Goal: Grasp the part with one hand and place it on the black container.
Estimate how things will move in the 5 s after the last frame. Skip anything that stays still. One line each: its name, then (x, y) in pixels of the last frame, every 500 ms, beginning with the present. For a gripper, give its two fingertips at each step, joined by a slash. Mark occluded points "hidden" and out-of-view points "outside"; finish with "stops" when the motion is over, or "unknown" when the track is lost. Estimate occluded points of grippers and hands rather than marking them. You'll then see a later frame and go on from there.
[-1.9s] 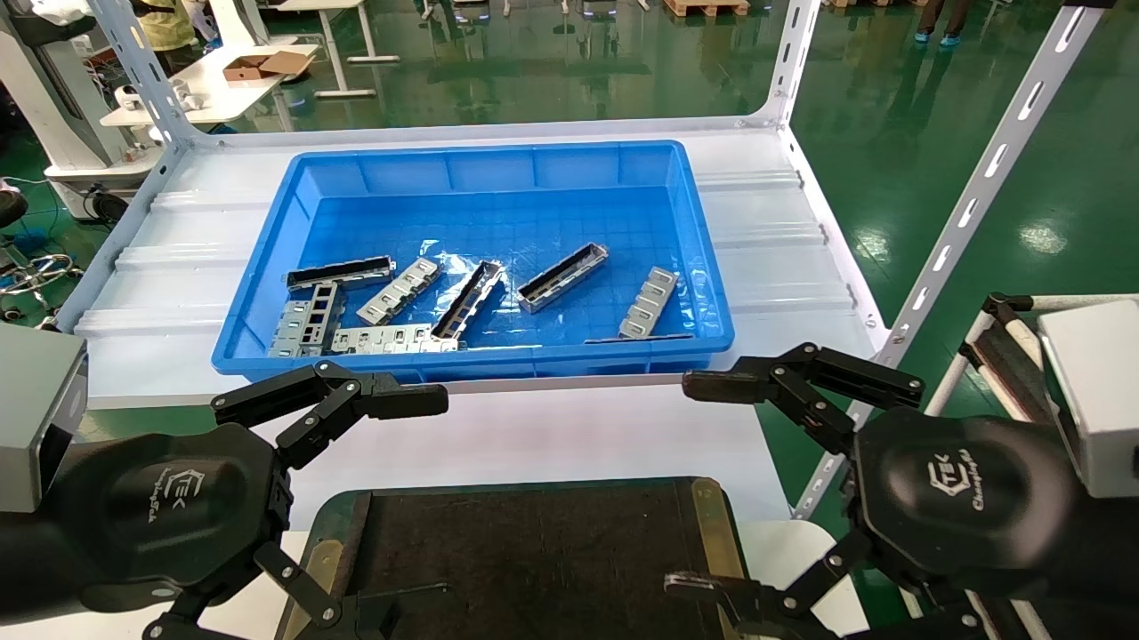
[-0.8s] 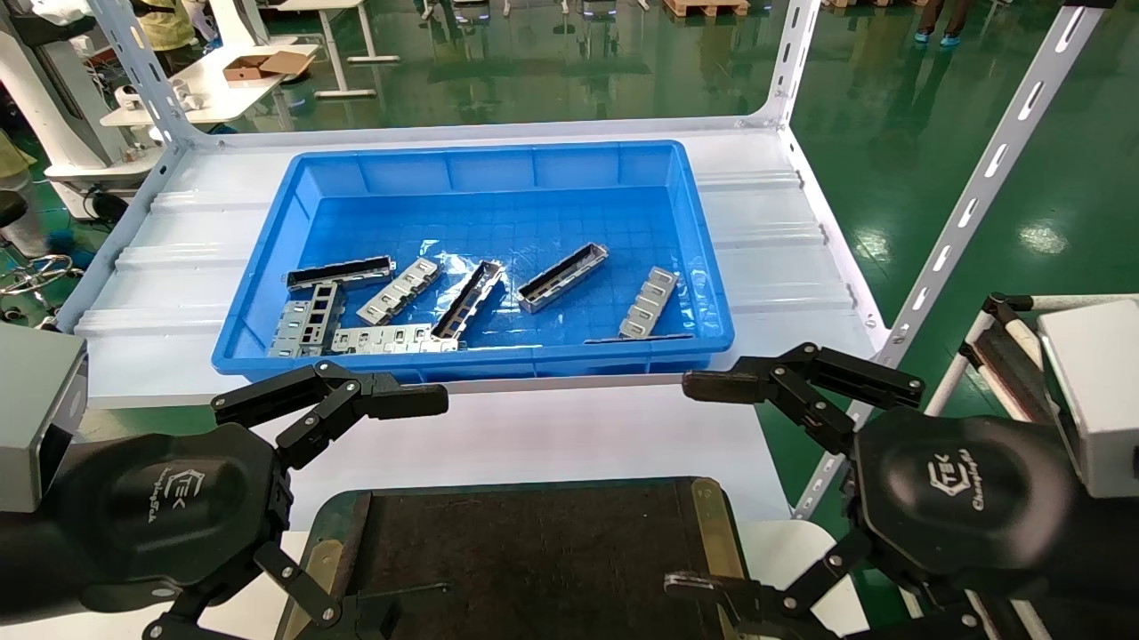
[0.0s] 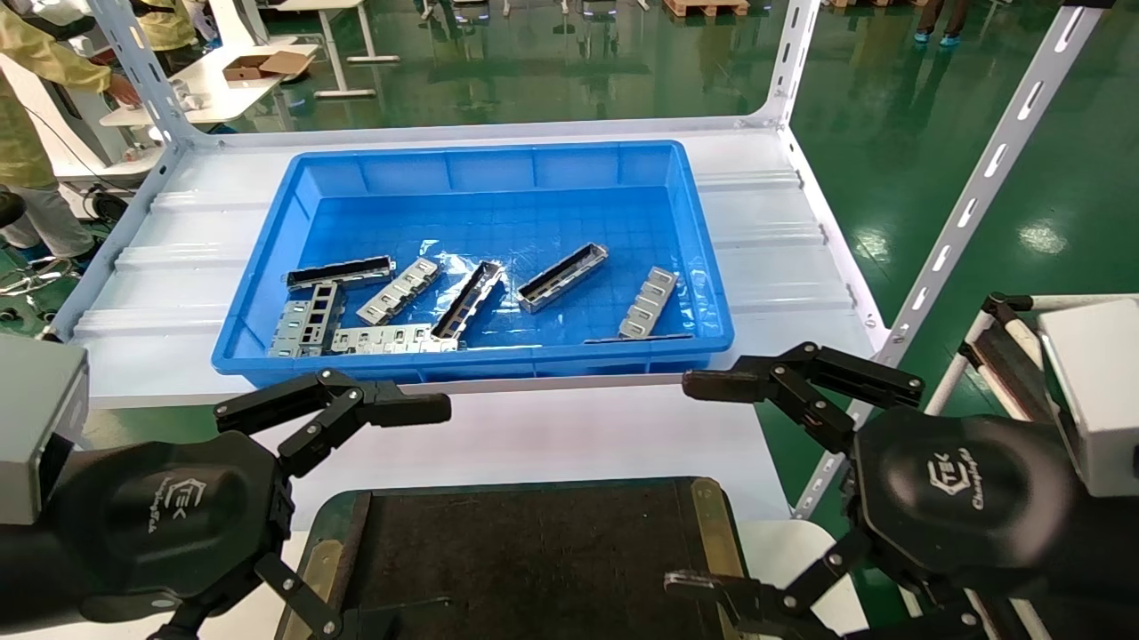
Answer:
silver metal channel part: (562, 277) (562, 277) (562, 277) (562, 277) (562, 277) (562, 277) (562, 277) (562, 277) (565, 270) (576, 218) (592, 188)
left gripper: (450, 409)/(454, 603) (470, 340)/(495, 486) (489, 272)/(536, 370) (503, 250)/(558, 327) (512, 247)/(570, 310) (521, 244)/(581, 293) (529, 256)/(584, 296) (543, 267)/(578, 294) (557, 268)/(575, 284) (564, 223)/(582, 238) (570, 196)/(589, 217)
right gripper: (683, 384)/(666, 581) (683, 384)/(666, 581) (683, 384)/(666, 581) (683, 384)/(666, 581) (683, 384)/(666, 581) (683, 384)/(666, 581) (673, 393)/(655, 565) (656, 420)/(644, 528) (645, 450)/(639, 490) (644, 460)/(641, 477) (644, 460)/(641, 476)

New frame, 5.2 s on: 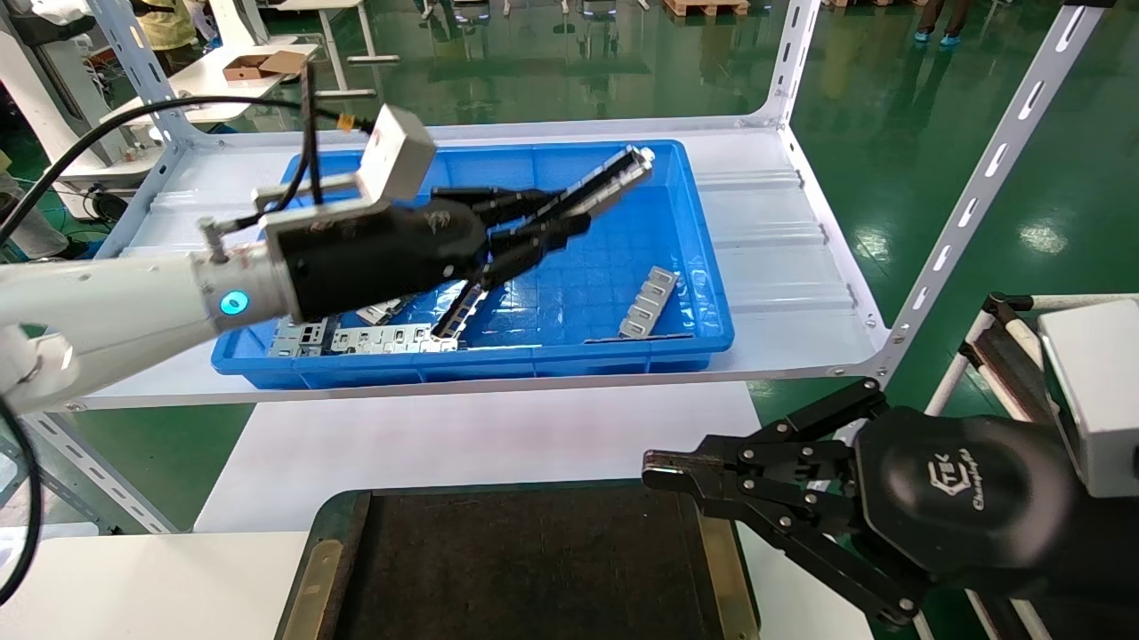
silver metal channel part: (598, 188) (626, 364) (655, 540) (626, 588) (586, 555) (554, 546) (547, 549) (545, 555) (546, 560) (548, 565) (550, 569)
left gripper: (573, 196)/(591, 220) (597, 368)/(616, 395) (621, 540)/(641, 569) (600, 597)/(621, 615) (571, 565)/(594, 574) (543, 556)/(566, 562) (536, 558)/(560, 564) (534, 563)/(559, 568) (530, 565)/(562, 572) (525, 566)/(566, 575) (517, 568)/(567, 583)
right gripper: (644, 460)/(641, 476) (644, 460)/(641, 476) (644, 460)/(641, 476) (644, 460)/(641, 476) (644, 460)/(641, 476) (644, 460)/(641, 476) (644, 460)/(641, 476) (644, 460)/(641, 476) (646, 448)/(640, 490) (649, 433)/(638, 507) (654, 418)/(640, 526)

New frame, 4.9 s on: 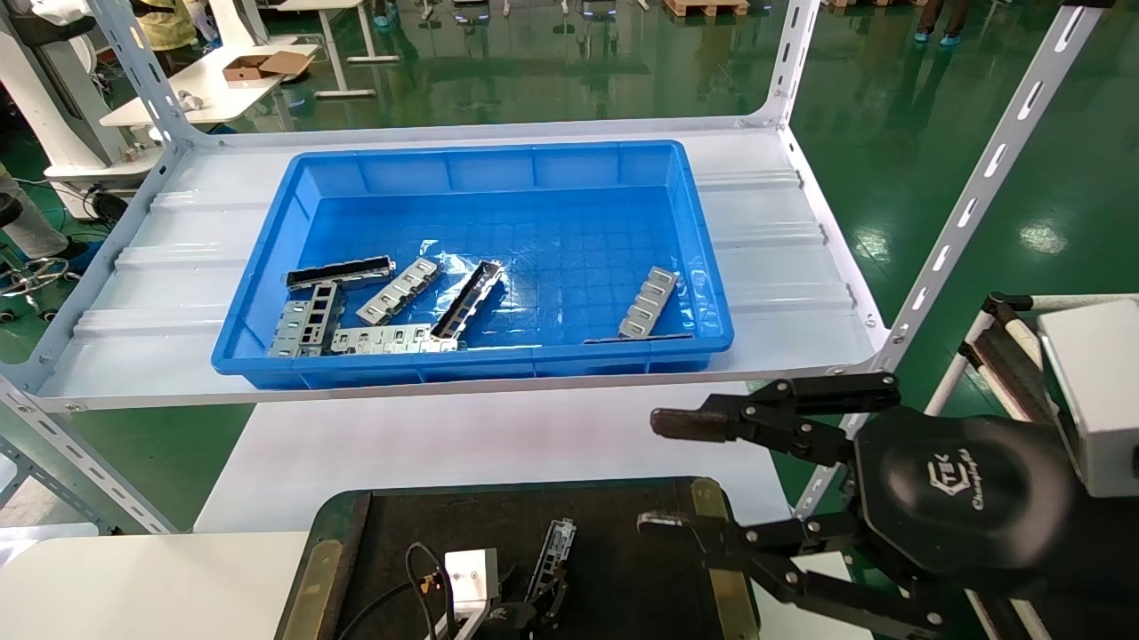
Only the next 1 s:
left gripper: (521, 567)/(569, 578) (498, 571)/(558, 602) (475, 575)/(546, 627)
right gripper: (651, 421)/(637, 521) (665, 406)/(649, 546) (678, 390)/(661, 571)

